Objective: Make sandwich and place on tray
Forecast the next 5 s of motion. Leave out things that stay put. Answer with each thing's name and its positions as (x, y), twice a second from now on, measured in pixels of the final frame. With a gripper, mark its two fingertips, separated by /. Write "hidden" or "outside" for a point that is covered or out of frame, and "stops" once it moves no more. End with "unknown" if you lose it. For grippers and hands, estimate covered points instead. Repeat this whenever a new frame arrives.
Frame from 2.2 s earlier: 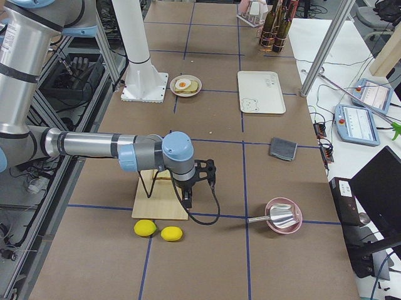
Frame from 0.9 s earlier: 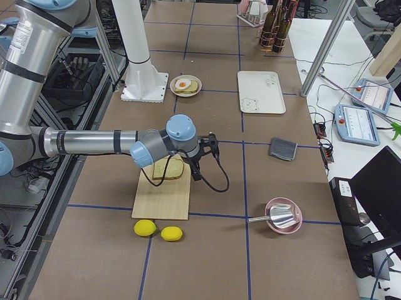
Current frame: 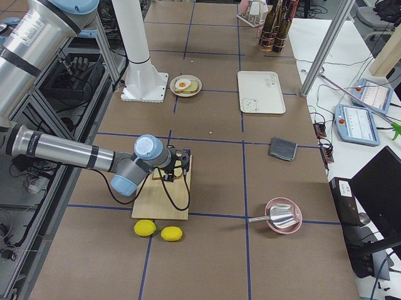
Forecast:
plain bread slice: (169, 169) (169, 169) (169, 169) (169, 169) (169, 169) (170, 156) (176, 131) (184, 103) (190, 82) stops
robot's right gripper: (176, 160)/(175, 177) (175, 165)/(174, 179) (172, 166)/(171, 179) (172, 168)/(171, 180) (172, 174)/(172, 175) (173, 163)/(173, 165) (179, 132)/(179, 134) (191, 103)/(191, 104) (189, 83)/(190, 84) (190, 82)/(190, 83) (190, 85)/(190, 86)

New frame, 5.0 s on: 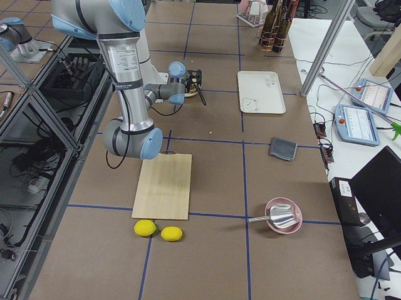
robot's left gripper: outside/(214, 1) outside/(214, 1) outside/(217, 0) outside (236, 0)/(228, 5) (221, 29)/(213, 30) (204, 47)/(200, 49) (194, 67)/(193, 69) (190, 75)/(189, 77) (189, 79)/(188, 79) (189, 79)/(188, 80)
robot's right gripper: (190, 86)/(190, 87) (190, 85)/(190, 90) (196, 73)/(194, 86) (209, 89)/(209, 101) (217, 123)/(221, 137) (205, 161)/(210, 177) (190, 177)/(192, 197) (190, 177)/(191, 198) (190, 178)/(191, 199) stops

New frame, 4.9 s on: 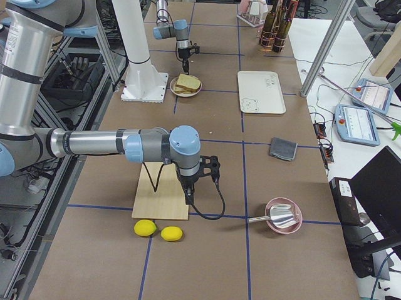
plain bread slice: (188, 82) (189, 79) (215, 76) (245, 73) (260, 78) (263, 81) stops
round white plate: (185, 86) (185, 83) (211, 80) (242, 77) (256, 83) (259, 86) stops
bread slice with fried egg: (186, 86) (186, 84) (212, 81) (242, 78) (257, 84) (260, 87) stops
robot's left gripper: (189, 79)/(188, 80) (188, 78)/(188, 78) (206, 70)/(206, 71) (242, 66)/(242, 66) (259, 74)/(259, 74) (261, 75)/(261, 76) (262, 62)/(260, 67) (254, 34)/(249, 41) (240, 4)/(234, 10) outside/(220, 4) outside/(212, 1)

